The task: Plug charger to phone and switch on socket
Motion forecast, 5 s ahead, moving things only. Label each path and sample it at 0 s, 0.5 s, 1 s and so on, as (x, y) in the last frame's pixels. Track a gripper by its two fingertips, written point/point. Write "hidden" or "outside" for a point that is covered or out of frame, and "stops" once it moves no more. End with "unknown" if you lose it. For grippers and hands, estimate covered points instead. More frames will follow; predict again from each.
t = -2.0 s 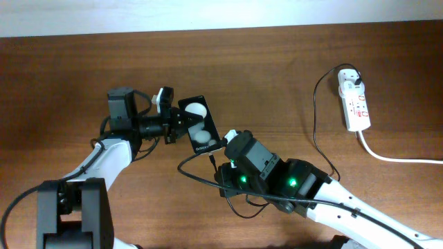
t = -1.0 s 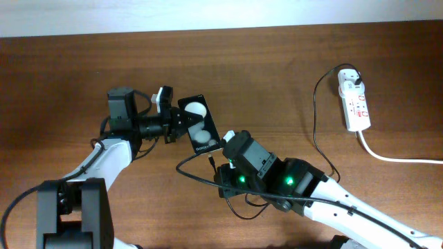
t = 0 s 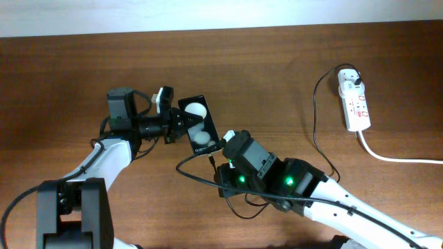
black smartphone: (199, 125) (199, 126) (200, 127) (200, 127) (202, 128) (204, 129) (215, 141) (229, 156) (232, 160) (234, 145) (235, 142)
black charger cable: (292, 159) (291, 159) (291, 159) (290, 159) (290, 159) (289, 160) (294, 164) (299, 169) (302, 169) (303, 165) (303, 163)
robot's left gripper: (202, 120)/(203, 120) (203, 120)/(203, 120) (202, 120)/(202, 120) (203, 121)/(204, 121) (206, 121)/(206, 121) (207, 121)/(207, 121) (216, 123)/(216, 123) (235, 151)/(235, 151) (235, 156)/(235, 156) (229, 133)/(232, 132) (231, 140)/(239, 139)
robot's right gripper: (216, 178)/(216, 178) (215, 178)/(216, 178) (214, 175)/(214, 175) (209, 173)/(220, 170) (211, 168)/(212, 168) (207, 167)/(211, 166) (203, 168)/(225, 159) (223, 176)/(257, 165) (229, 183)/(263, 174) stops

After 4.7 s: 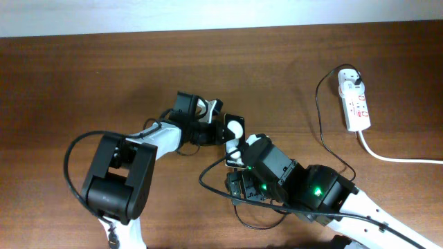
robot's left gripper: (233, 136)/(236, 135) (229, 139)/(242, 137) (227, 138)/(246, 134) (222, 138)/(243, 134) (220, 136)/(241, 136) (219, 135)/(241, 139) (212, 132)/(236, 137) (148, 119)/(184, 123) (101, 141)/(148, 146) (80, 202)/(130, 205) (77, 248)/(127, 248)

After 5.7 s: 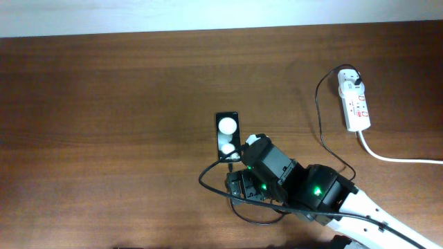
robot's left gripper: outside (60, 237)/(116, 235) (93, 182)/(138, 180) (103, 172)/(145, 170) (112, 161)/(151, 159) (118, 163)/(154, 162) stops
robot's right gripper: (227, 183)/(262, 174) (227, 183)/(262, 174) (227, 183)/(262, 174) (226, 177)/(261, 168) (225, 177)/(260, 167) (237, 167)/(243, 165) (307, 136)/(307, 136) (378, 135)/(378, 135) (406, 104)/(406, 104) (391, 93)/(391, 94) (372, 87)/(372, 87)

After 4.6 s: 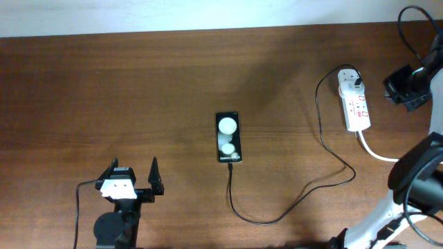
robot's right gripper: (386, 95)/(386, 95) (371, 87)/(371, 87) (371, 91)/(371, 91) (367, 92)/(367, 92) (366, 97)/(366, 97) (361, 97)/(361, 97) (362, 97)/(362, 97) (361, 97)/(361, 97) (370, 98)/(370, 98) (371, 80)/(371, 81) (349, 79)/(349, 79)

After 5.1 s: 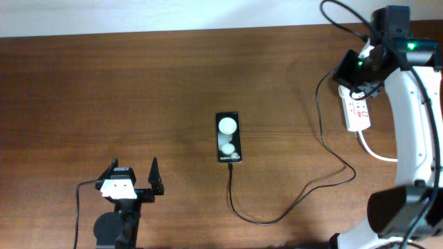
robot's right gripper: (340, 81)/(340, 81) (323, 105)/(357, 120) (324, 117)/(364, 133) (326, 119)/(367, 131) (327, 120)/(369, 128) (305, 140)/(339, 146) (293, 148)/(323, 149) (294, 158)/(324, 157) (298, 157)/(329, 155) (301, 158)/(333, 154) (302, 159)/(335, 154)

